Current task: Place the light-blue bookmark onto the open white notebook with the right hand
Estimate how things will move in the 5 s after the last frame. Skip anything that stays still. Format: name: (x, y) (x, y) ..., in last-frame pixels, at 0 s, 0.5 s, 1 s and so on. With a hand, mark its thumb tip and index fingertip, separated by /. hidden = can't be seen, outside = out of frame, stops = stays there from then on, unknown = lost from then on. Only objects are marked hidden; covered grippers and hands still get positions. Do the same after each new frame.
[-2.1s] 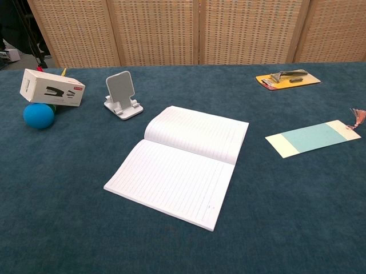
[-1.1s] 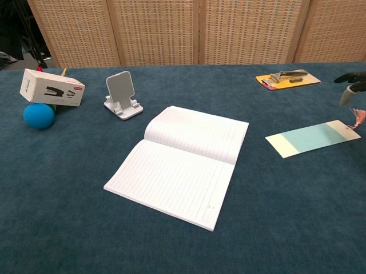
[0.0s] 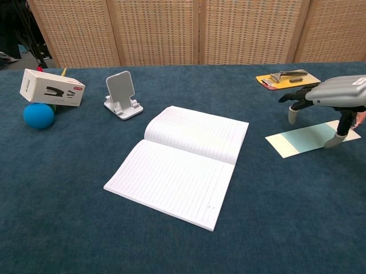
light-blue bookmark with pink tassel: (313, 138) (313, 138) (314, 138) (313, 139) (307, 131) (283, 127) (247, 132) (208, 147) (184, 153) (169, 159) (171, 156)
right robot hand: (325, 146)/(292, 123) (322, 149)/(289, 126) (320, 152)/(288, 130) (317, 153)/(288, 130) (312, 145)/(284, 119) (283, 141)/(261, 112) (239, 143)/(226, 113) (196, 156)/(191, 128) (168, 161)/(172, 134) (152, 166)/(159, 134) (145, 144)/(147, 96)

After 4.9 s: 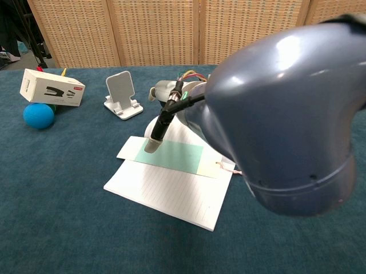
light-blue bookmark with pink tassel: (171, 156) (171, 156) (171, 156) (171, 156) (172, 157) (176, 159) (183, 162) (189, 162) stops
right robot hand: (147, 151)/(150, 100) (154, 131)/(139, 106) (183, 141)/(146, 141) (197, 159)/(160, 157) (201, 169)/(165, 167) (207, 178)/(172, 176) (213, 183)/(177, 180) (218, 181)/(184, 177) (217, 179)/(183, 176) (210, 172)/(175, 167) (214, 110)/(171, 96)

